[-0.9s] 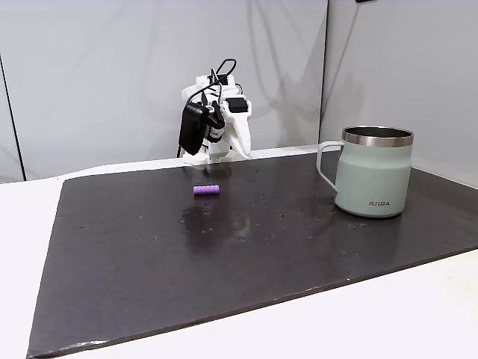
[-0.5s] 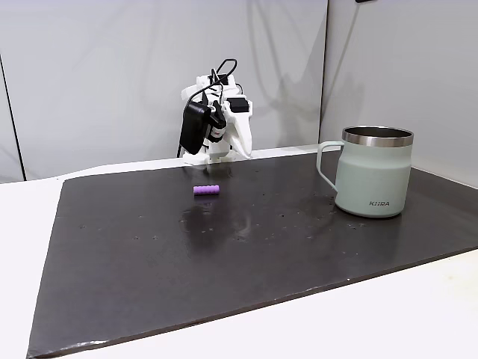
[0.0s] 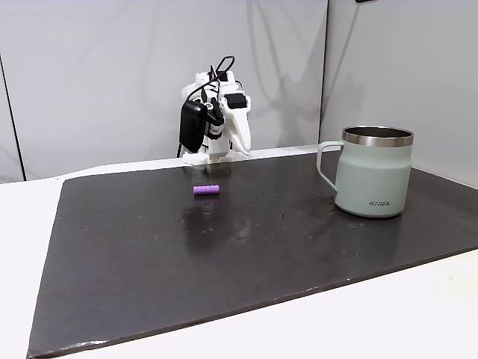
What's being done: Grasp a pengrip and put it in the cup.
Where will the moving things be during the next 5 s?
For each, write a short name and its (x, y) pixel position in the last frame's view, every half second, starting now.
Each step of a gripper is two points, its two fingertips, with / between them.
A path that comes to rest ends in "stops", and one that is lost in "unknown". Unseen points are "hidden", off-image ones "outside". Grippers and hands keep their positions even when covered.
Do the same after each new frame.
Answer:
purple pen grip: (206, 190) (206, 190) (206, 190) (206, 190) (206, 190) (206, 190) (206, 188) (203, 181) (222, 155) (283, 113) (328, 88)
white robot gripper: (248, 151)/(247, 154) (230, 154)/(229, 156) (221, 162)/(220, 162) (212, 169)/(212, 168) (209, 176)/(209, 174) (207, 183)/(207, 181) (210, 190)/(210, 187) (203, 183)/(204, 180) (222, 158)/(222, 156) (284, 114)/(280, 114) (330, 88)/(324, 90)

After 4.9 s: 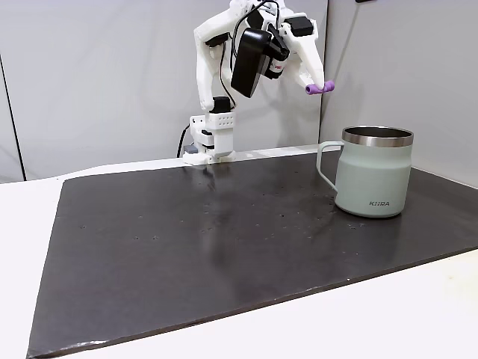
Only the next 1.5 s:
purple pen grip: (320, 87) (361, 92) hidden hidden
white robot gripper: (321, 87)/(315, 89) (364, 92)/(357, 94) (375, 83)/(361, 96) (387, 74)/(366, 99)

